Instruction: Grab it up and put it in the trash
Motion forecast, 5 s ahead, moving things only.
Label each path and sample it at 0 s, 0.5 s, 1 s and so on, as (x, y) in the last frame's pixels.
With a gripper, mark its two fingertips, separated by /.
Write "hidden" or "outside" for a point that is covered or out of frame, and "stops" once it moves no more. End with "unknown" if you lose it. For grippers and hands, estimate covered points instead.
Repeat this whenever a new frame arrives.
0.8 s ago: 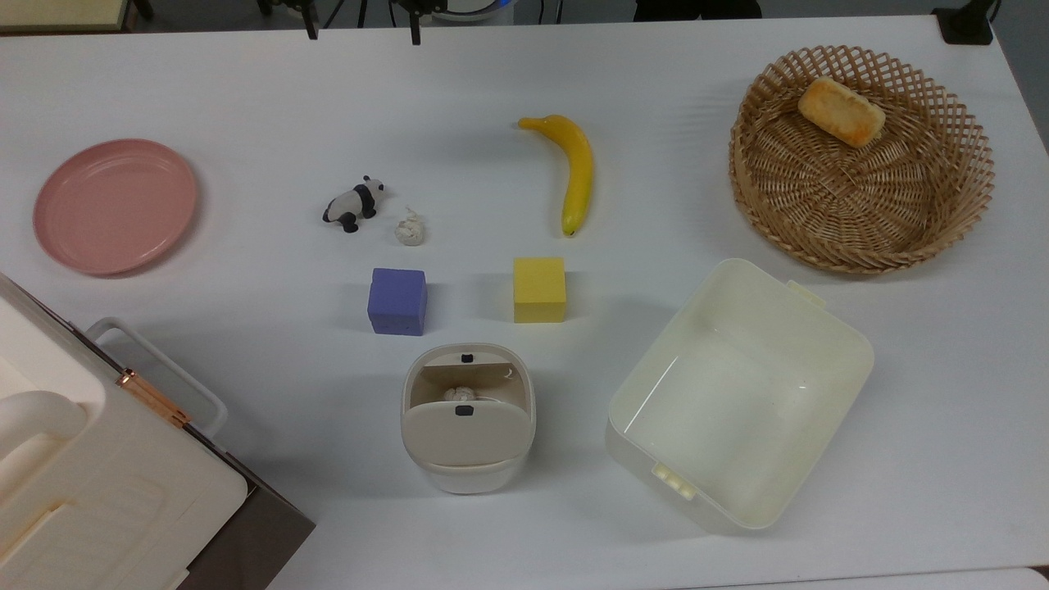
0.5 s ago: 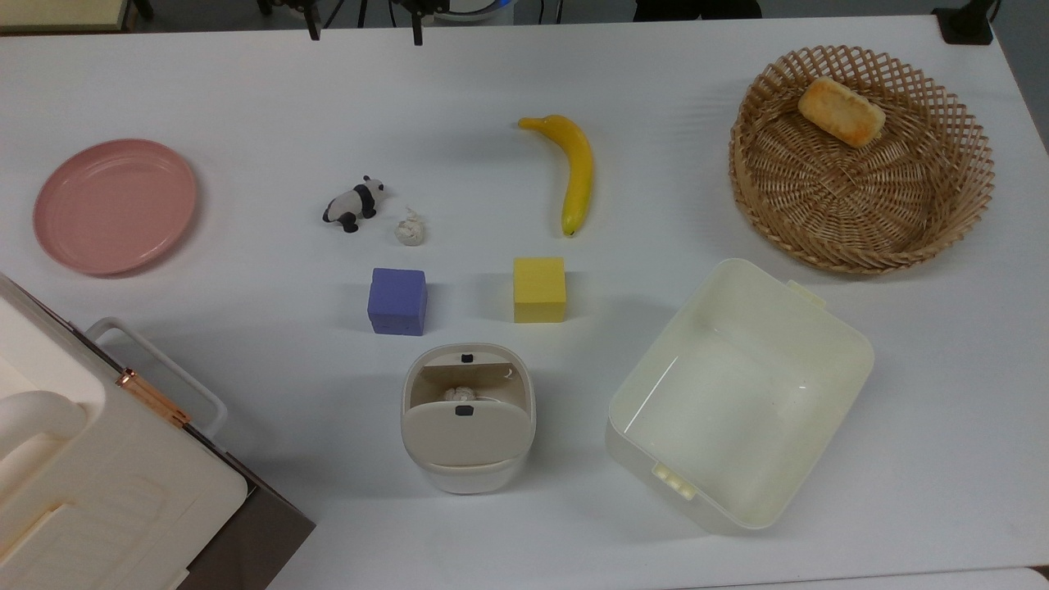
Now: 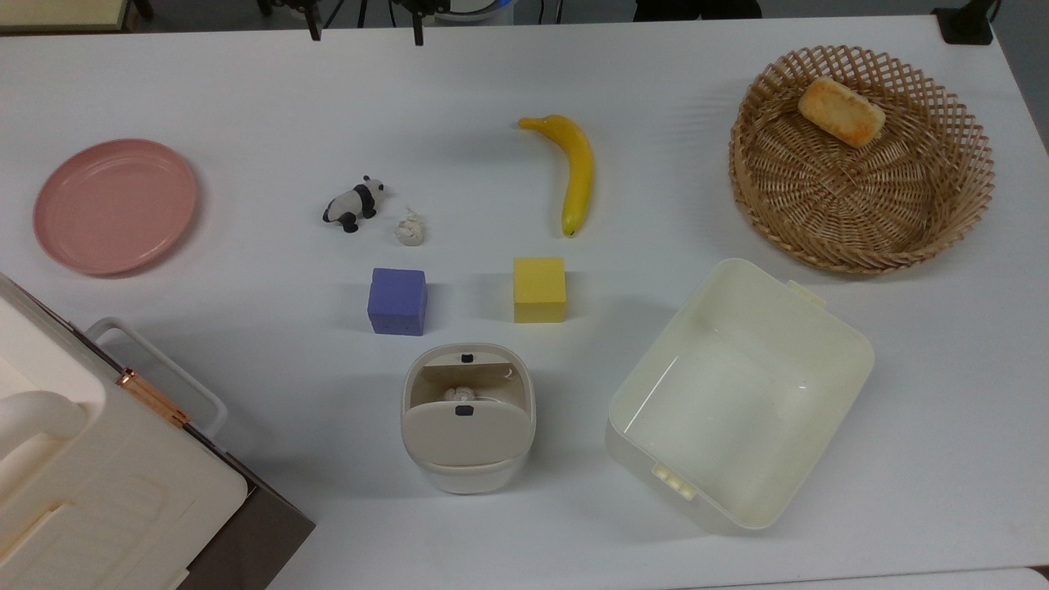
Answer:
crumpled white paper ball: (410, 229) (410, 229) (410, 229) (410, 229) (410, 229) (410, 229) (410, 229) (410, 229) (409, 233) (404, 242) (400, 274)
gripper: (320, 35)/(412, 40) (320, 36)/(412, 40) (321, 43)/(413, 45) (327, 81)/(417, 72) (363, 157)/(441, 140) (387, 197)/(455, 179) (381, 226)/(440, 210) (388, 238)/(430, 226) (401, 236)/(417, 232) (396, 244)/(412, 240) (386, 272)/(405, 268)

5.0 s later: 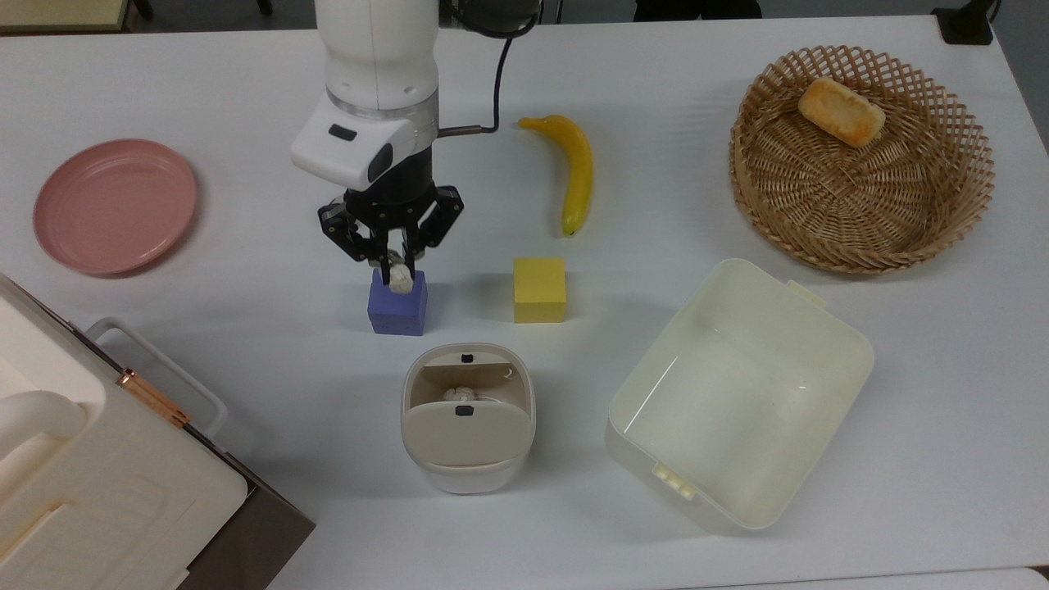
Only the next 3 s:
crumpled white paper ball: (400, 277) (432, 324) (465, 368) (490, 400) stops
gripper: (386, 278)/(406, 274) (416, 333)/(444, 330) (453, 377)/(502, 370) (445, 369)/(502, 361) (419, 222)/(476, 216) (385, 112)/(476, 113) (355, 84)/(444, 90)

